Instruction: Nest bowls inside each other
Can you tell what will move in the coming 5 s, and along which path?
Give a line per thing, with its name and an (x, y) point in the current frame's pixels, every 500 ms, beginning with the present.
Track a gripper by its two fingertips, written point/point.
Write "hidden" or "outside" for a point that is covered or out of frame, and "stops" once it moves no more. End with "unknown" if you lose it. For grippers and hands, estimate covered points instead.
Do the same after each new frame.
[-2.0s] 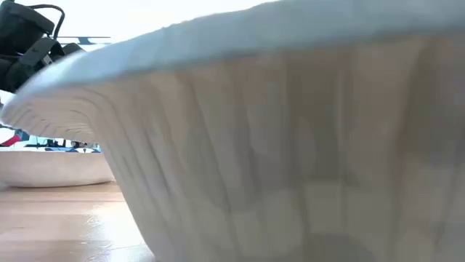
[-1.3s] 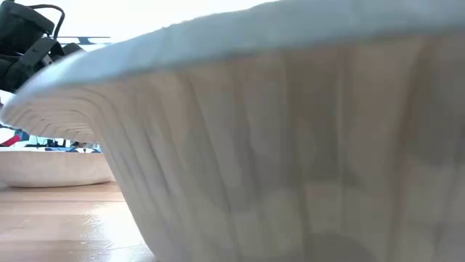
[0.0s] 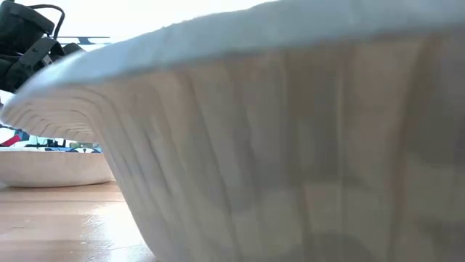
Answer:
black robot gripper: (109, 80)/(102, 84) (109, 80)/(102, 84) (109, 79)/(102, 83) (112, 69)/(106, 72) (125, 36)/(121, 36) (121, 35)/(118, 35) outside (177, 8)/(176, 12) (175, 0)/(171, 1) stops

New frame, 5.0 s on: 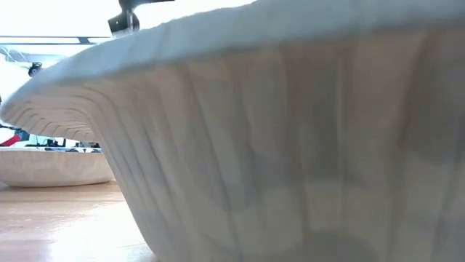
black robot gripper: (175, 0)/(171, 1) (176, 0)/(173, 1) (177, 1)/(174, 3) (164, 0)/(161, 1) (139, 0)/(135, 1) (135, 4)/(132, 6) (132, 8)/(129, 10) (129, 12)/(126, 15) (132, 18)/(130, 22) (136, 25)/(134, 29) (142, 36)/(138, 39)

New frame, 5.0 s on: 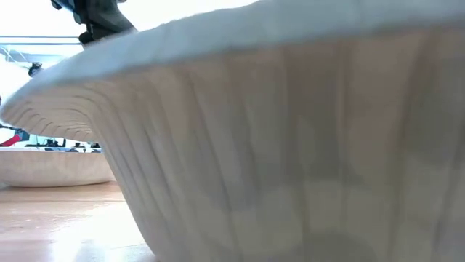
black robot gripper: (142, 36)/(138, 39) (141, 33)/(138, 36) (141, 32)/(138, 36) (142, 30)/(139, 34) (143, 27)/(140, 31) (142, 21)/(139, 25) (140, 17)/(137, 21) (138, 16)/(135, 20) (136, 18)/(133, 21) (134, 20)/(131, 23) (80, 68)/(71, 70)

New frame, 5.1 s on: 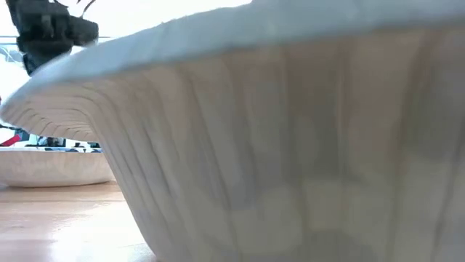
paper bowl with blue patterned rim: (57, 167) (57, 167) (57, 167) (73, 170) (91, 138) hidden hidden hidden hidden hidden hidden
black robot gripper: (62, 84)/(51, 86) (54, 143)/(44, 143) (76, 154)/(69, 157) (109, 151)/(102, 154) (138, 120)/(131, 124) outside outside outside outside outside outside

